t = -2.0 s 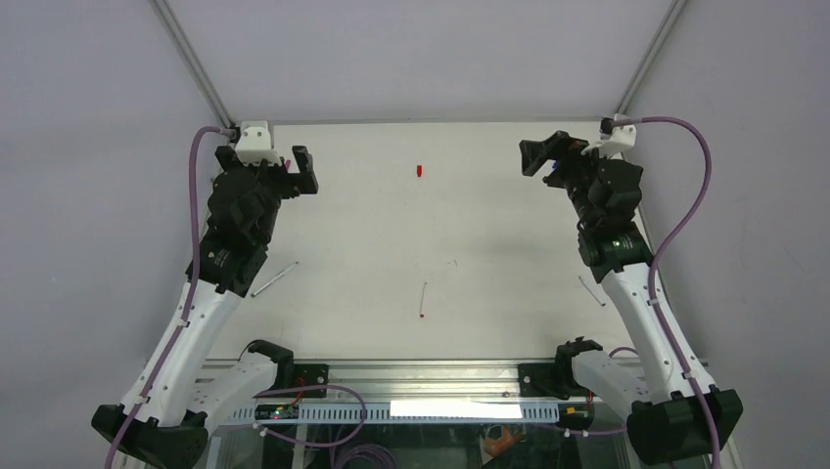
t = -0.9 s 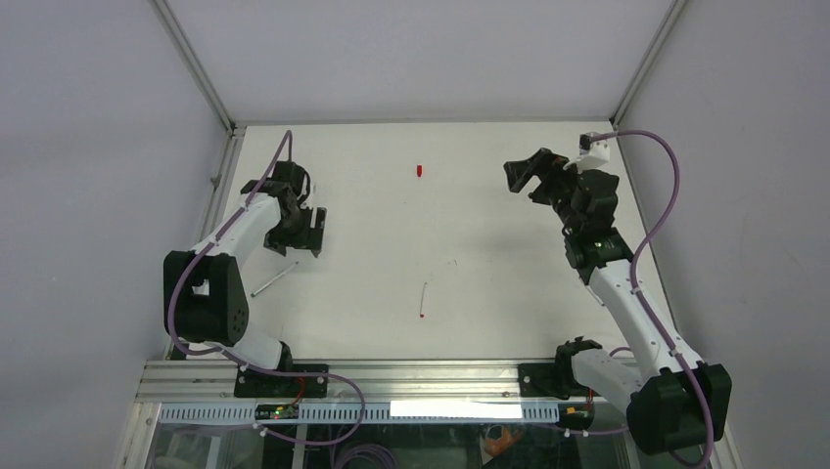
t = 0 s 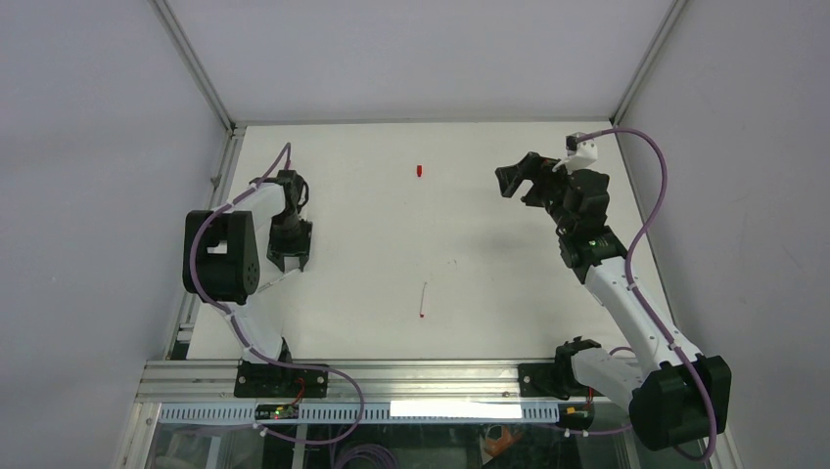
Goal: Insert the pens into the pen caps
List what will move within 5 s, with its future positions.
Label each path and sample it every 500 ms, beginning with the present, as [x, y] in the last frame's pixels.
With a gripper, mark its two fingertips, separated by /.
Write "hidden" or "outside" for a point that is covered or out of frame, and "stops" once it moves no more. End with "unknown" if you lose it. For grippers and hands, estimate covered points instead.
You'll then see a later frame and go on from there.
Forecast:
white marker pen: [275, 280] [283, 281] [298, 278] [340, 235] [332, 240] [334, 238] [349, 224] [370, 186] [379, 183] stops
robot's left gripper: [284, 269]/[301, 269] [291, 271]/[292, 271] [301, 262]/[301, 262] [347, 217]/[350, 217] [328, 231]/[359, 238] [322, 256]/[346, 261] [337, 259]/[338, 259] [371, 209]/[371, 209] [379, 210]/[380, 210] stops
robot's right gripper: [499, 169]/[531, 174] [498, 170]/[530, 174] [498, 169]/[530, 174] [499, 169]/[532, 174] [499, 169]/[532, 174] [500, 172]/[532, 176] [500, 171]/[533, 176] [426, 186]/[445, 185] [389, 183]/[400, 179] [378, 192]/[387, 188] [373, 189]/[380, 186]

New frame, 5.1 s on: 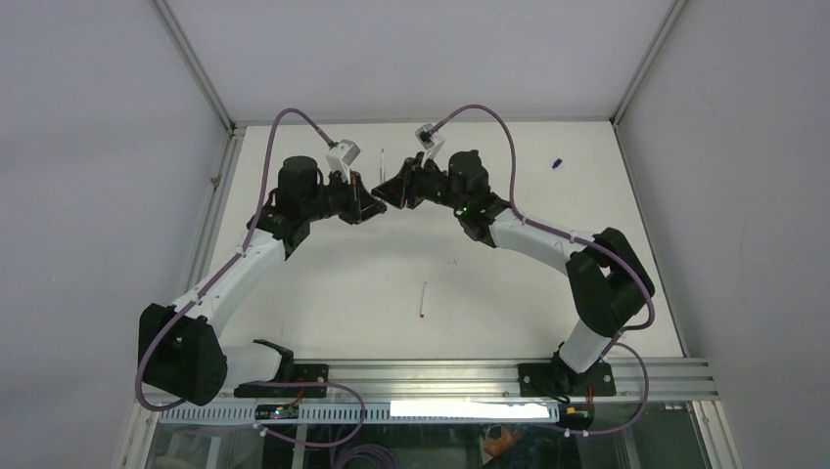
white marker pen: [383, 180] [391, 181] [440, 184] [450, 192] [451, 194] [450, 196] [452, 196] [452, 197] [445, 199] [420, 204] [401, 192]
magenta pen cap: hidden hidden hidden [287, 166] [287, 166] [287, 166] [287, 166] [289, 166] [303, 163] [357, 126] [385, 129]
robot's left gripper: [384, 206]/[385, 206] [382, 204]/[384, 205] [312, 161]/[334, 157] [283, 139]/[304, 136] [265, 164]/[286, 162] [271, 165]/[293, 165] [280, 166]/[292, 166] [289, 165]/[292, 165] [306, 166]/[307, 166] [361, 120]/[361, 120] [387, 125]/[387, 125]
robot's right gripper: [373, 190]/[379, 186] [373, 189]/[373, 189] [437, 194]/[438, 193] [448, 203]/[448, 202] [447, 204]/[448, 203] [448, 206]/[448, 206] [449, 205]/[450, 205] [450, 207]/[451, 207] [443, 208]/[443, 208] [413, 216]/[414, 215] [394, 202]/[395, 202]

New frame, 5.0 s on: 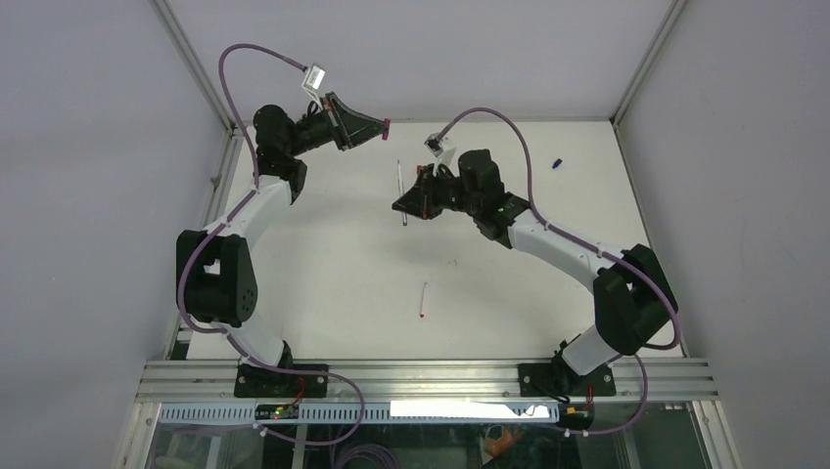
white marker pen: [402, 193] [393, 179] [389, 175] [388, 172] [388, 170] [390, 167] [388, 171] [389, 176] [395, 183] [399, 186] [421, 132]
magenta pen cap: [385, 130] [385, 128] [385, 127] [386, 128] [386, 130] [389, 137] [385, 142] [385, 151] [390, 160] [394, 162] [424, 107]
robot's left gripper: [386, 124]/[387, 125] [387, 123]/[387, 123] [387, 122]/[387, 123] [387, 123]/[387, 123] [388, 124]/[388, 124] [388, 133]/[388, 133] [387, 138]/[387, 138] [386, 149]/[386, 149] [392, 160]/[392, 160] [395, 164]/[396, 164] [415, 227]/[415, 227]
robot's right gripper: [395, 204]/[396, 204] [386, 190]/[386, 190] [382, 188]/[382, 187] [381, 185]/[381, 185] [381, 182]/[381, 182] [383, 178]/[384, 178] [383, 178]/[384, 178] [384, 183]/[385, 183] [391, 190]/[392, 190] [395, 193]/[395, 192] [418, 119]/[419, 119]

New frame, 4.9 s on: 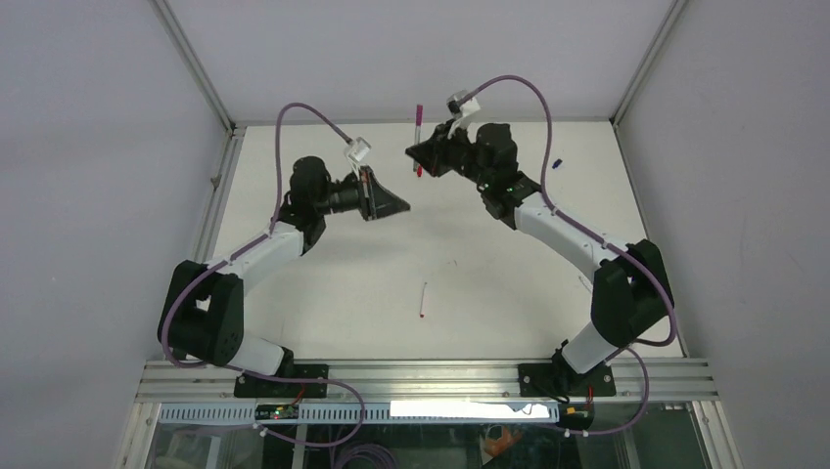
white marker pen: [418, 140] [429, 112] [410, 156] [397, 171] [388, 180] [391, 176] [387, 176] [382, 179] [382, 180] [384, 194] [383, 196]
magenta pen cap: [419, 115] [437, 87] [412, 132] [397, 147] [387, 155] [390, 152] [384, 153] [379, 155] [380, 157] [380, 172] [380, 174]
robot's left gripper: [409, 203]/[409, 204] [401, 221]/[404, 224] [376, 151]/[385, 161] [378, 148]/[388, 156] [378, 139]/[386, 148] [373, 140]/[379, 154] [377, 143]/[385, 154] [388, 143]/[392, 148] [391, 146]/[392, 147] [390, 167]/[391, 168] [390, 167]/[391, 168]
robot's right gripper: [408, 150]/[409, 149] [420, 117]/[421, 117] [402, 165]/[403, 165] [383, 188]/[384, 187] [381, 188]/[382, 187] [385, 184]/[386, 183] [380, 186]/[381, 186] [375, 187]/[375, 187] [375, 187]/[376, 187] [380, 204]/[380, 203] [379, 203]/[380, 202]

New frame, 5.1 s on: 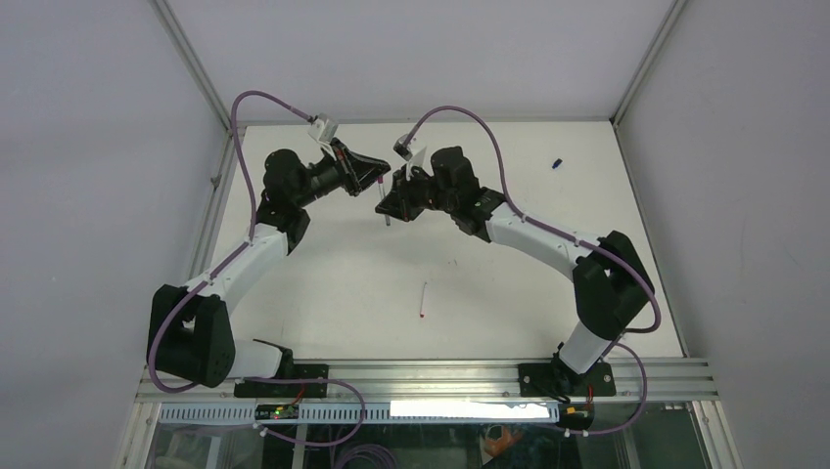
white marker pen: [383, 196] [381, 194] [438, 125] [476, 176] [481, 229] [476, 236] stops
magenta pen cap: [380, 174] [376, 174] [446, 102] [479, 153] [476, 206] hidden hidden [476, 219] stops
robot's left gripper: [390, 168]/[391, 168] [387, 167]/[388, 168] [378, 191]/[402, 201] [362, 191]/[389, 198] [349, 190]/[375, 192] [360, 193]/[383, 197] [375, 218]/[377, 232] [380, 220]/[389, 230] [345, 186]/[375, 191] stops
robot's right gripper: [379, 203]/[380, 202] [377, 202]/[378, 201] [426, 131]/[427, 130] [470, 183]/[471, 183] [482, 238]/[483, 238] [476, 243]/[481, 243] [468, 235]/[490, 235] [528, 205]/[554, 215] [584, 252]/[606, 266] [579, 268]/[596, 287] [593, 266]/[593, 287]

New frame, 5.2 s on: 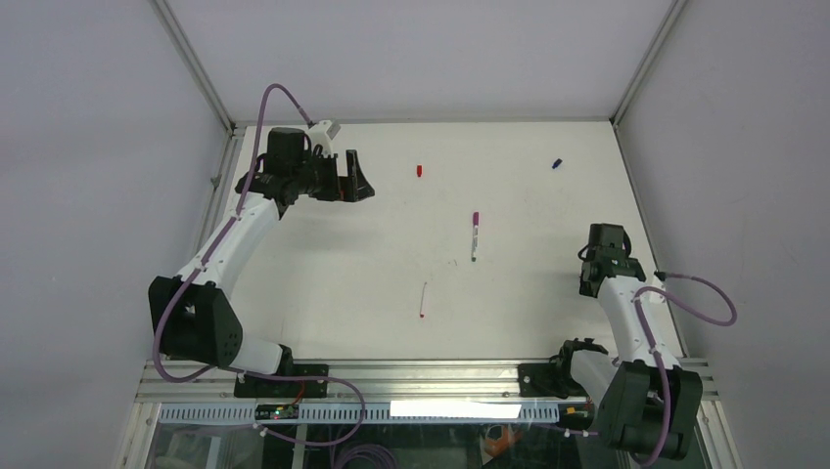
robot's left gripper: [344, 190]/[374, 192] [345, 192]/[374, 193] [346, 193]/[374, 195] [344, 182]/[373, 187] [347, 184]/[374, 189] [336, 182]/[363, 184] [333, 183]/[357, 184] [331, 180]/[352, 179] stops
robot's right gripper: [596, 267]/[593, 284] [583, 258]/[574, 274] [591, 194]/[597, 221] [579, 250]/[620, 257] [576, 265]/[617, 262] [570, 283]/[606, 279] [571, 277]/[604, 272] [569, 288]/[602, 283] [568, 291]/[599, 284] [564, 278]/[590, 272] [565, 283]/[585, 279]

